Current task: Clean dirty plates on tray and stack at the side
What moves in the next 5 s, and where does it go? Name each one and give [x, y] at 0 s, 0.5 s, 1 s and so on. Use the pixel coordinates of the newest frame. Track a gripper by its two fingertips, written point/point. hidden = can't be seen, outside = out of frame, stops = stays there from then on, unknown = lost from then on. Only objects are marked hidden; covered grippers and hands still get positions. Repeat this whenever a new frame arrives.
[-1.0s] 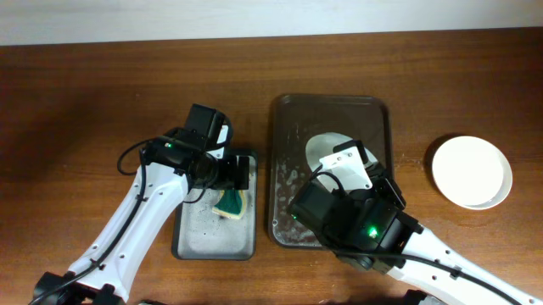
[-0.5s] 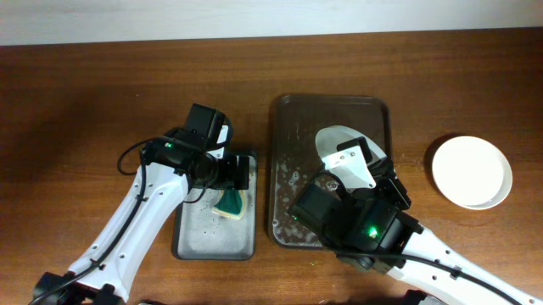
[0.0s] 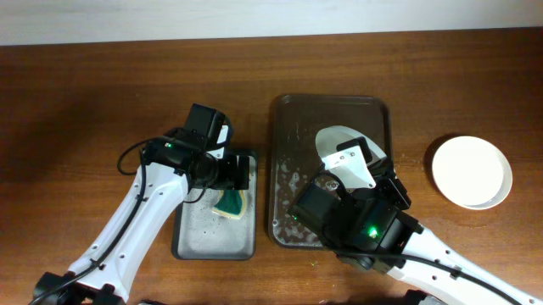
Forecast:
white plate: [353, 158] [353, 161] [364, 159] [391, 149] [418, 140] [448, 148] [470, 170] stops
robot's right gripper: [389, 161]/[389, 161] [384, 163]/[385, 163] [386, 165]/[386, 165] [385, 165]/[385, 165] [410, 150]/[410, 151] [507, 190]/[507, 190] [446, 137]/[469, 158] [367, 227]/[406, 200] [362, 212]/[404, 191] [353, 197]/[394, 179] [353, 198]/[394, 179]

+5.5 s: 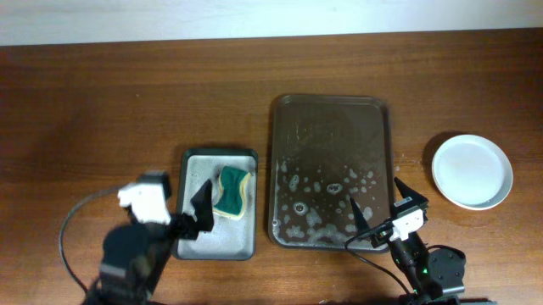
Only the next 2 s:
robot's left gripper: [164, 178]/[210, 181] [147, 191]/[189, 190] stops

